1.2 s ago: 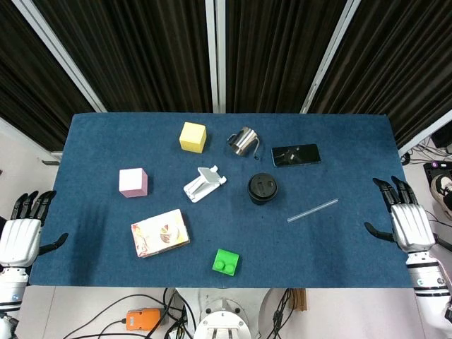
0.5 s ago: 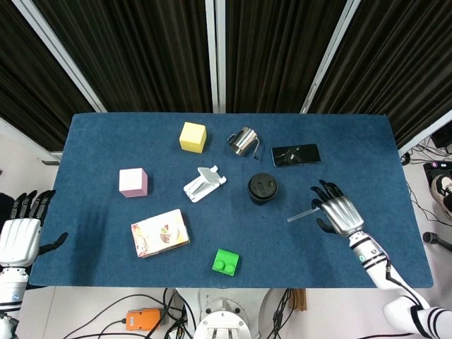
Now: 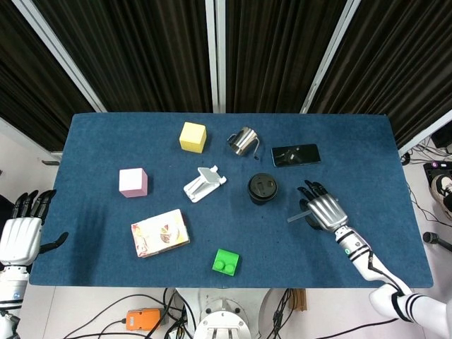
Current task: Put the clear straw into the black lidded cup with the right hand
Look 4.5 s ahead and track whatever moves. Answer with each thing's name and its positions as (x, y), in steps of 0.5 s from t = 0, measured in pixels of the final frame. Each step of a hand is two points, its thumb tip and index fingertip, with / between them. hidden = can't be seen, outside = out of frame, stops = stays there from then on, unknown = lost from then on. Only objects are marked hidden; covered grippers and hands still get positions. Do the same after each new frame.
clear straw: (313, 210) (312, 208) (309, 193) (291, 174) (269, 170) (270, 170) (271, 174) (270, 180) stops
right robot hand: (307, 215)/(302, 207) (304, 213)/(300, 207) (299, 199)/(295, 194) (283, 181)/(279, 176) (269, 178)/(267, 173) (271, 177)/(268, 172) (272, 178)/(269, 174) (273, 181)/(270, 172) (295, 186)/(294, 155) (350, 198)/(357, 155)

